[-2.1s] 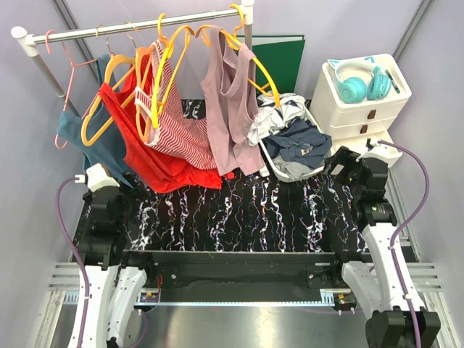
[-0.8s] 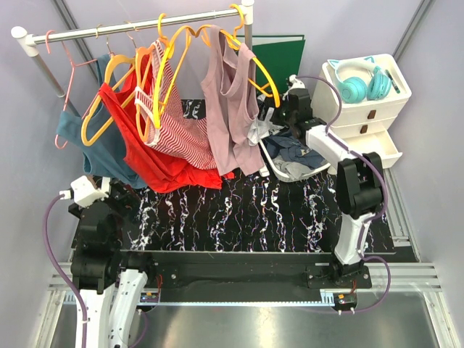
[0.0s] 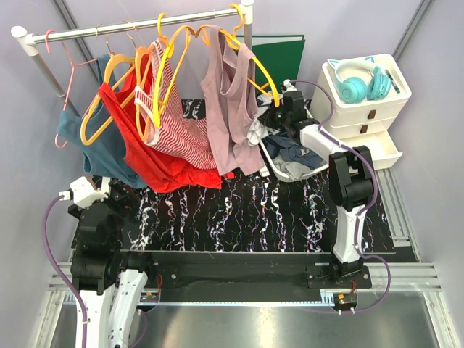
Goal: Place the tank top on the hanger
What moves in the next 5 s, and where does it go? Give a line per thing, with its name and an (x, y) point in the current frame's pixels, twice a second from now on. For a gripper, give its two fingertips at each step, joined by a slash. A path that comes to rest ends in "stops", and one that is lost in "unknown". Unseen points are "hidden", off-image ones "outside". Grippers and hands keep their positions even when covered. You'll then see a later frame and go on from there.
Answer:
white printed tank top: (274, 119) (289, 116) (299, 126) (273, 152) (230, 175) (204, 196) (259, 210) (265, 216) (262, 214) (246, 204) (246, 205)
robot's left gripper: (101, 201)/(127, 185) (101, 201)/(126, 185) (108, 195)/(134, 183) (121, 190)/(146, 182) (134, 191)/(158, 184) (144, 194)/(167, 188) (172, 208)/(195, 205) (198, 218)/(215, 216) (215, 215)/(215, 215) (228, 177)/(228, 177) (224, 197)/(247, 209)
robot's right gripper: (259, 120)/(259, 120) (300, 100)/(300, 100) (338, 91)/(338, 91) (251, 141)/(251, 141) (196, 143)/(196, 143) (220, 148)/(220, 148) (278, 165)/(299, 166) (241, 192)/(260, 185) (236, 198)/(253, 191) (249, 182)/(272, 178) (262, 186)/(285, 183)

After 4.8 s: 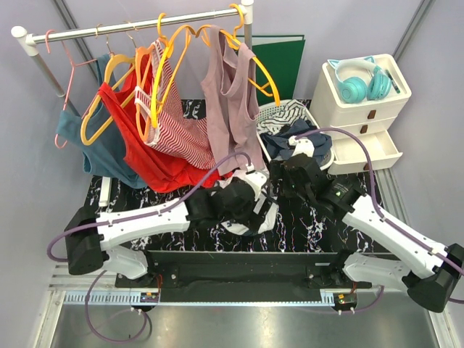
white printed tank top: (246, 204) (245, 205) (245, 205) (246, 207) (247, 209) (245, 204) (243, 166) (242, 190) (242, 210) stops
robot's left gripper: (243, 203)/(263, 218) (209, 202)/(229, 207) (221, 199)/(240, 204) (239, 193)/(254, 199) (250, 198)/(259, 203) (244, 196)/(244, 196) (167, 106)/(167, 106) (207, 155)/(207, 155) (207, 190)/(231, 195) (188, 213)/(211, 213) (182, 216)/(205, 213)
robot's right gripper: (269, 183)/(293, 181) (245, 197)/(265, 191) (256, 195)/(256, 195) (276, 200)/(276, 200) (278, 199)/(278, 199) (279, 188)/(279, 188) (306, 102)/(306, 102) (284, 158)/(304, 156) (265, 152)/(292, 146) (197, 109)/(225, 101) (151, 103)/(178, 97)

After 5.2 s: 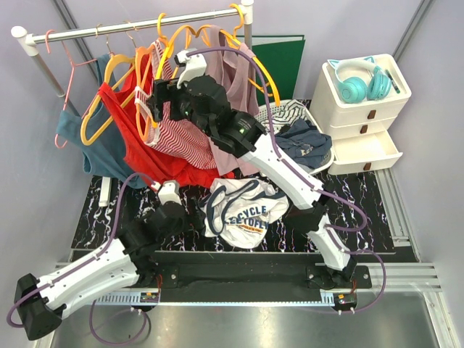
white printed tank top: (244, 211) (244, 211) (244, 211) (244, 211) (244, 211) (244, 211) (244, 211) (243, 211) (241, 211) (237, 209) (236, 206)
yellow plastic hanger: (169, 69) (171, 69) (174, 69) (179, 70) (172, 70) (193, 78) (222, 90) (248, 127) (260, 171) (252, 190) (244, 190)
robot's left gripper: (181, 216)/(204, 214) (179, 216)/(202, 213) (178, 216)/(202, 214) (178, 214)/(202, 212) (177, 213)/(201, 211) (179, 209)/(203, 207) (183, 206)/(207, 205) (195, 203)/(216, 202) (203, 197)/(203, 197) (197, 182)/(197, 182) (200, 169)/(200, 169)
robot's right gripper: (148, 102)/(175, 95) (155, 98)/(182, 91) (167, 92)/(196, 83) (178, 87)/(187, 84) (177, 88)/(179, 87) (180, 81)/(183, 80) (217, 96)/(219, 94) (272, 143)/(274, 142) (275, 182)/(277, 181) (270, 202)/(272, 200) (250, 197)/(252, 196)

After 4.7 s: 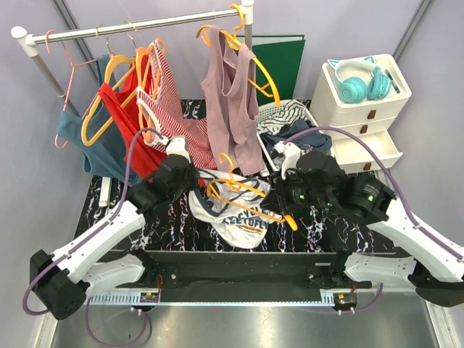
yellow plastic hanger: (247, 195) (241, 184) (239, 176) (240, 175) (239, 176) (239, 176) (230, 182) (220, 186) (216, 185) (215, 185) (211, 181)
robot's left gripper: (198, 174)/(198, 174) (198, 161)/(199, 161) (183, 157)/(205, 157) (205, 141)/(225, 143) (219, 141)/(233, 145) (226, 151)/(228, 152) (218, 154)/(218, 154) (203, 164)/(203, 164) (198, 163)/(198, 163) (197, 163)/(197, 163) (194, 161)/(194, 161)
robot's right gripper: (262, 204)/(264, 203) (243, 190)/(245, 189) (249, 186)/(251, 185) (251, 187)/(252, 186) (249, 187)/(250, 186) (248, 187)/(250, 186) (241, 187)/(255, 181) (262, 167)/(283, 167) (244, 193)/(263, 191) (237, 202)/(253, 200) (246, 206)/(246, 206)

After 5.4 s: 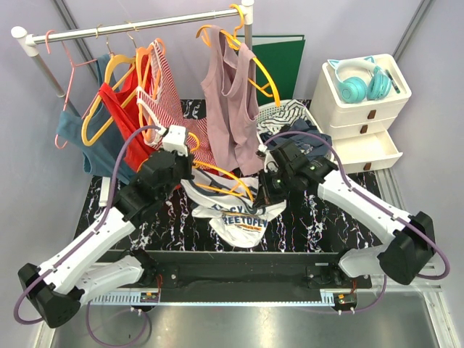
yellow plastic hanger: (207, 176) (207, 175) (208, 175) (209, 176) (210, 178) (212, 177) (217, 178) (220, 176) (221, 174) (224, 173) (230, 173)
robot's left gripper: (192, 154)/(192, 154) (193, 154)/(193, 154) (194, 152)/(194, 152) (195, 155)/(195, 155) (196, 157)/(196, 157) (200, 156)/(200, 156) (205, 158)/(205, 158) (211, 156)/(211, 156) (211, 155)/(211, 155) (211, 153)/(211, 153) (217, 152)/(217, 152)
robot's right gripper: (256, 207)/(256, 207) (265, 211)/(265, 211) (263, 209)/(263, 209) (267, 205)/(267, 205) (264, 196)/(264, 196) (259, 187)/(259, 187) (245, 171)/(245, 171) (232, 172)/(232, 172) (221, 163)/(242, 163) (244, 173)/(263, 168) (252, 186)/(265, 179)

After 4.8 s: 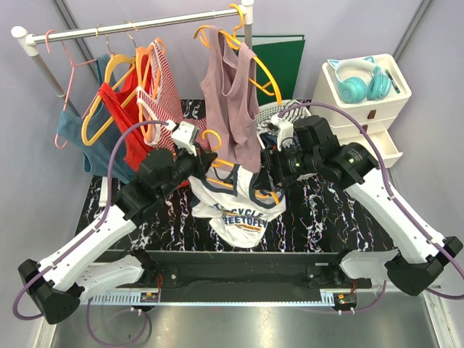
white printed tank top: (236, 204) (236, 203) (237, 202) (242, 190) (247, 173) (228, 136) (221, 127) (219, 120) (216, 121) stops
yellow plastic hanger: (229, 173) (232, 174) (248, 172) (257, 156) (257, 132) (231, 78) (219, 62) (217, 52) (209, 52) (206, 55) (209, 57)
robot's left gripper: (216, 153)/(216, 153) (221, 150)/(221, 150) (214, 139)/(238, 150) (202, 143)/(227, 152) (188, 164)/(213, 171) (178, 167)/(204, 173) (172, 168)/(199, 173) (171, 168)/(197, 173) (168, 169)/(195, 174) stops
robot's right gripper: (253, 187)/(267, 180) (254, 183)/(254, 183) (270, 185)/(270, 185) (279, 177)/(279, 177) (279, 154)/(279, 154) (255, 105)/(255, 105) (239, 85)/(239, 85) (235, 76)/(235, 75) (226, 77)/(226, 77) (224, 81)/(225, 81) (220, 78)/(239, 69)

